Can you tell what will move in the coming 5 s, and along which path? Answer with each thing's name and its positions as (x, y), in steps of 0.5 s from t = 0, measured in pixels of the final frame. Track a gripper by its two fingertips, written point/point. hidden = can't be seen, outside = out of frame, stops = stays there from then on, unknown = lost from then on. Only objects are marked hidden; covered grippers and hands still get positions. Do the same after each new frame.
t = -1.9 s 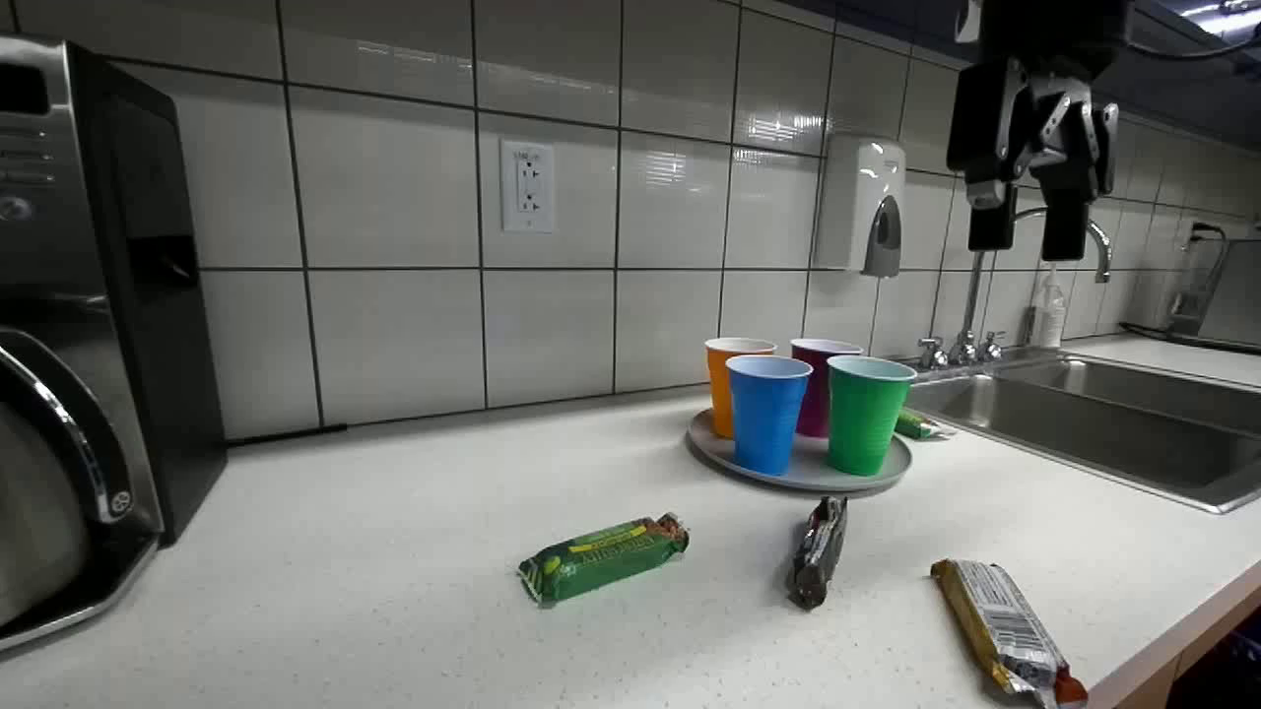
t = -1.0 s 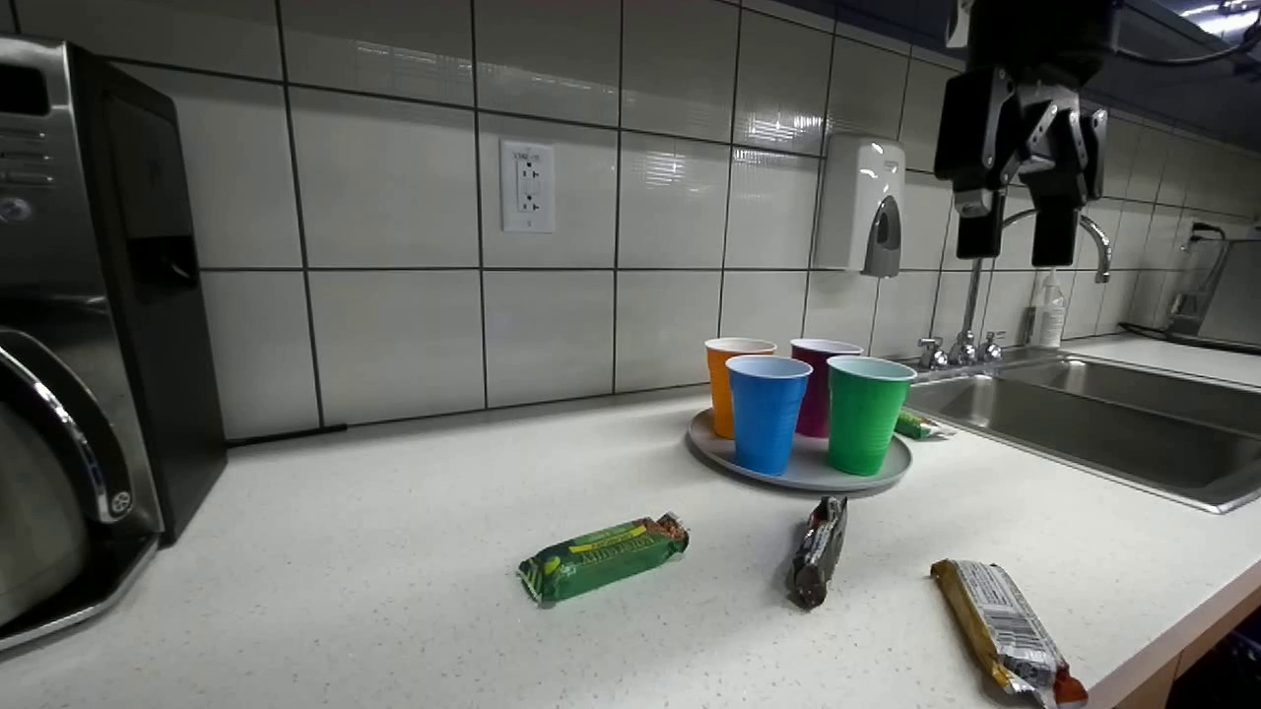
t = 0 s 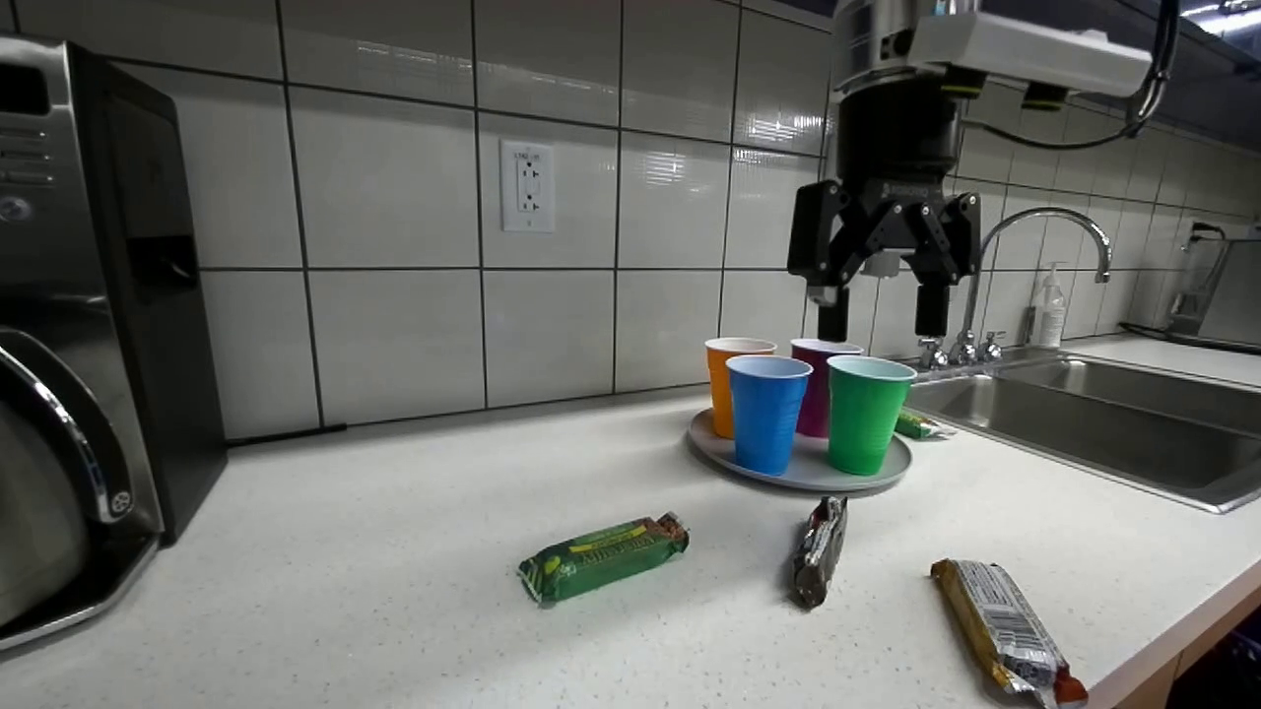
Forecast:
gripper: (922, 335)/(837, 342) (873, 341)/(789, 349) (847, 349)/(768, 359) (827, 358)/(751, 367) (804, 359)/(730, 367) (787, 368)/(714, 377) (780, 370)/(708, 378) (775, 377)/(703, 386) (761, 382)/(711, 388) (739, 388)/(732, 389) (733, 376)/(729, 377)

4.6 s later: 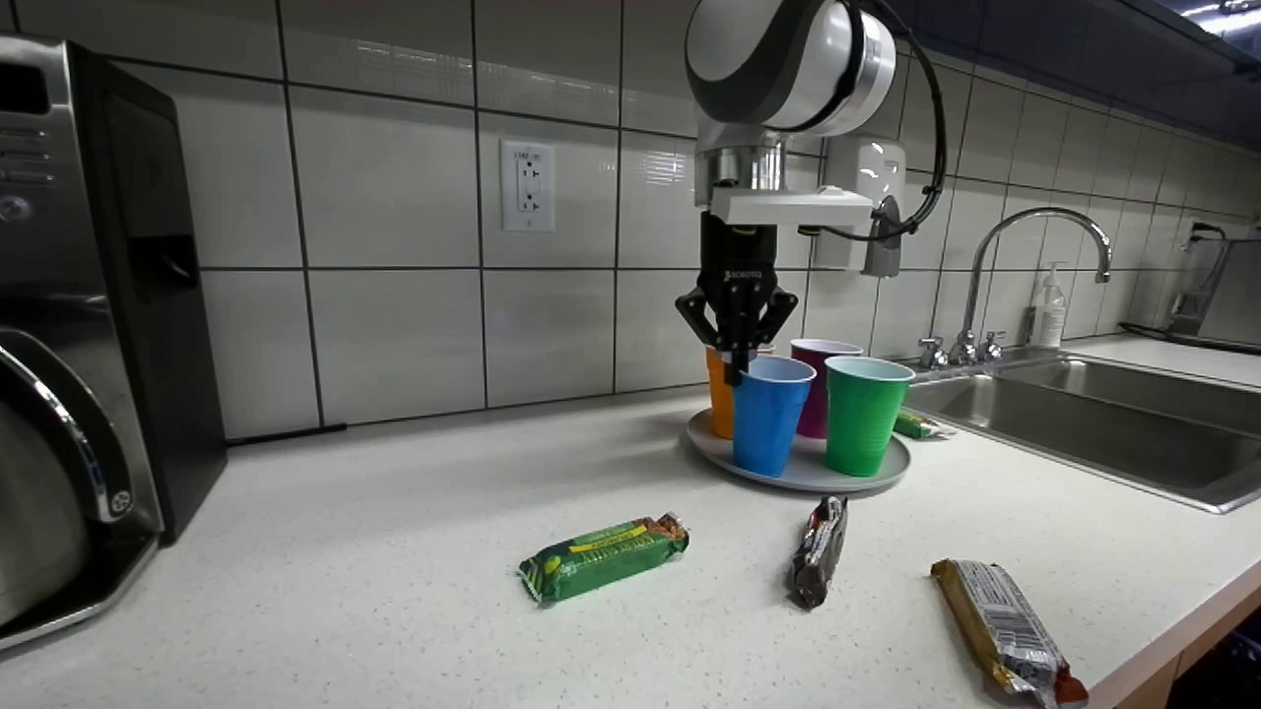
blue plastic cup: (768, 414) (755, 403) (742, 392) (727, 383) (703, 397) (674, 409) (652, 418) (645, 425) stops
gripper: (738, 386)/(734, 386) (731, 372)/(727, 373) (724, 349)/(720, 350) (705, 346)/(701, 347) (679, 361)/(675, 362) (648, 373)/(644, 374) (625, 380)/(621, 381) (622, 381)/(604, 385) (641, 368)/(580, 377) (645, 350)/(571, 360) (666, 338)/(594, 346)

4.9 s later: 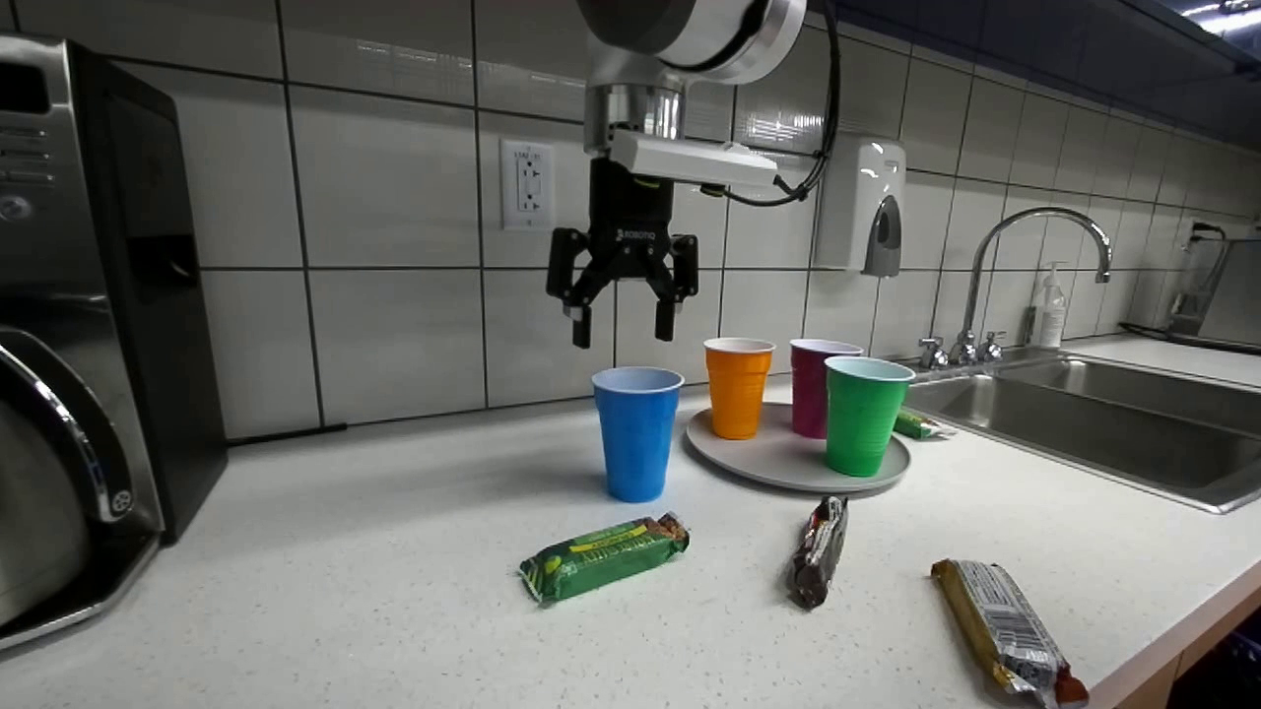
gripper: (658, 340)/(585, 348) (686, 331)/(617, 338) (708, 328)/(641, 335) (726, 326)/(661, 333) (742, 325)/(677, 331) (754, 328)/(689, 335) (754, 332)/(691, 339) (755, 339)/(693, 347) (749, 348)/(687, 356) (736, 354)/(695, 359) (718, 357)/(714, 358)

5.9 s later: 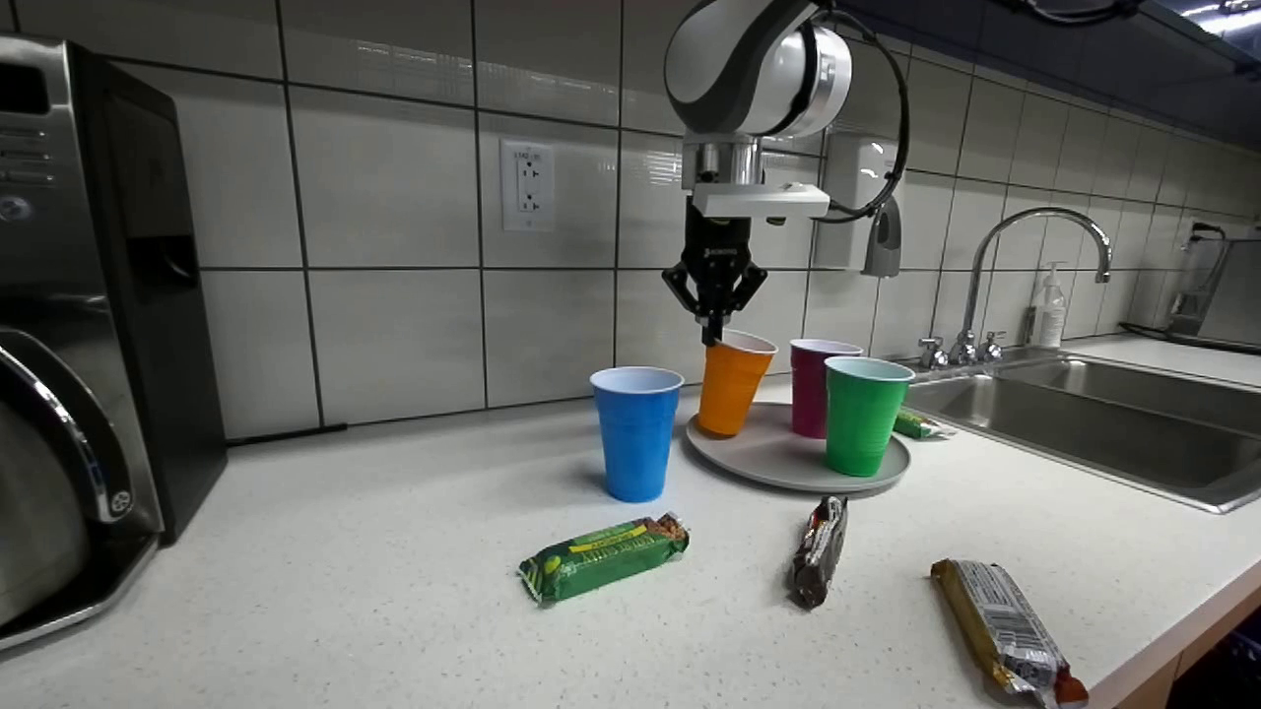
orange plastic cup: (733, 382) (720, 384) (707, 375) (690, 372) (673, 378) (666, 386) (666, 394) (664, 399) stops
gripper: (713, 345)/(710, 346) (700, 347)/(697, 347) (690, 335)/(687, 336) (678, 330)/(675, 331) (659, 334)/(656, 334) (653, 345)/(650, 345) (653, 351)/(649, 351) (652, 355)/(649, 356) (654, 355)/(646, 356) (673, 349)/(627, 356) (681, 340)/(616, 349)

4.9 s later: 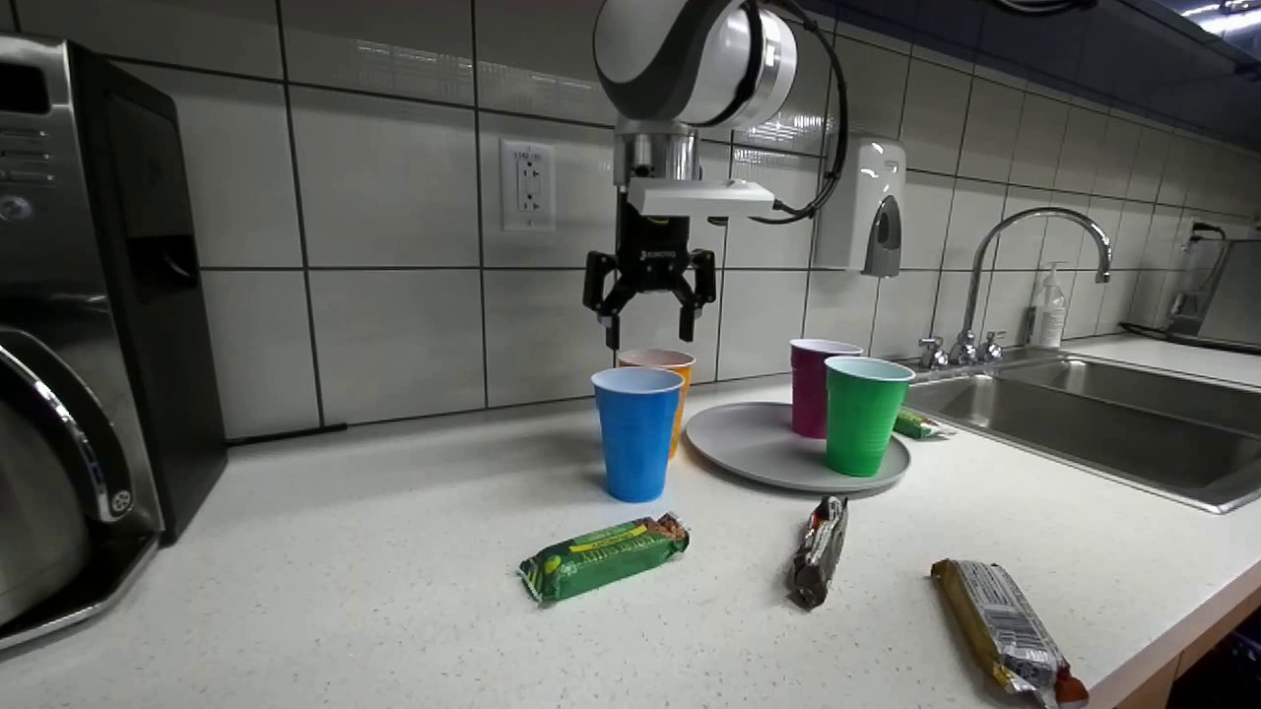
gripper: (682, 341)/(616, 350) (681, 335)/(615, 343) (689, 323)/(625, 331) (712, 317)/(647, 324) (760, 308)/(694, 315) (819, 296)/(751, 302) (873, 298)/(803, 304) (906, 299)/(839, 305) (940, 305)/(874, 310) (949, 309)/(885, 311) (959, 327)/(896, 327)

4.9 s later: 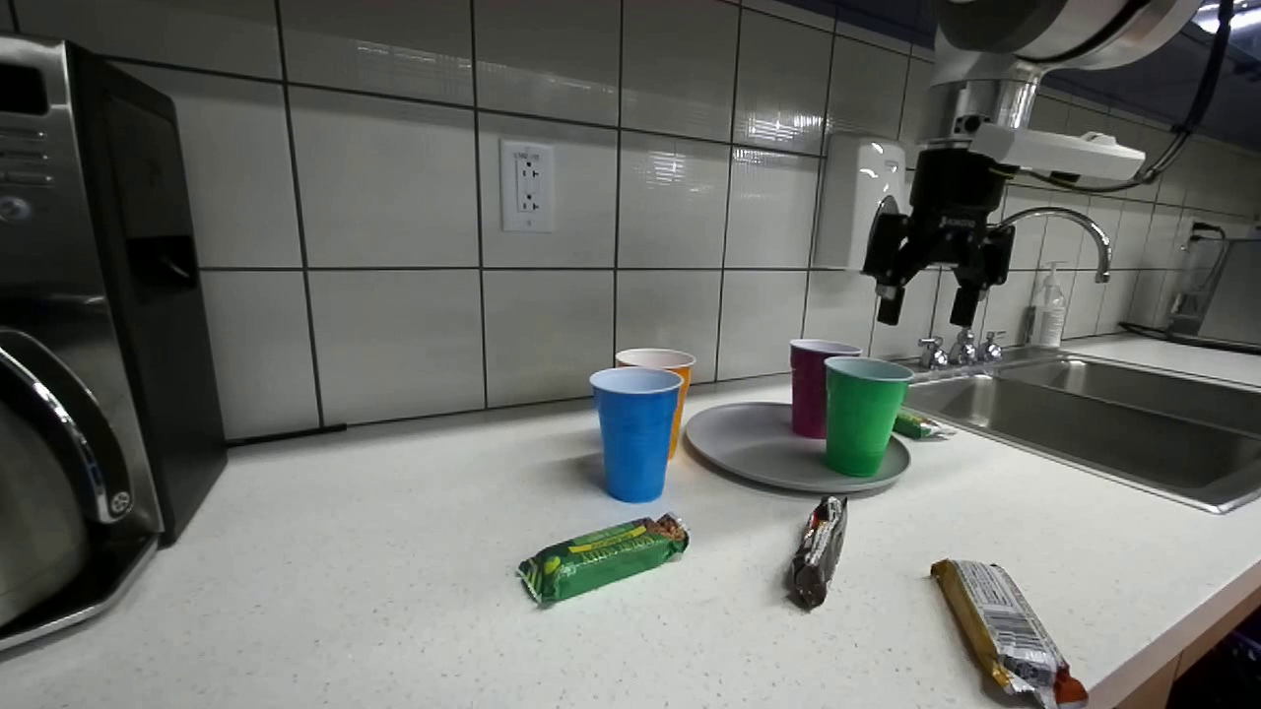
gripper: (956, 324)/(892, 325) (972, 331)/(909, 330) (988, 345)/(925, 344) (991, 355)/(928, 354) (981, 366)/(919, 366) (962, 365)/(902, 366) (946, 374)/(887, 376) (928, 386)/(884, 389) (908, 395)/(898, 395) (896, 391)/(893, 391) (894, 386)/(891, 386)

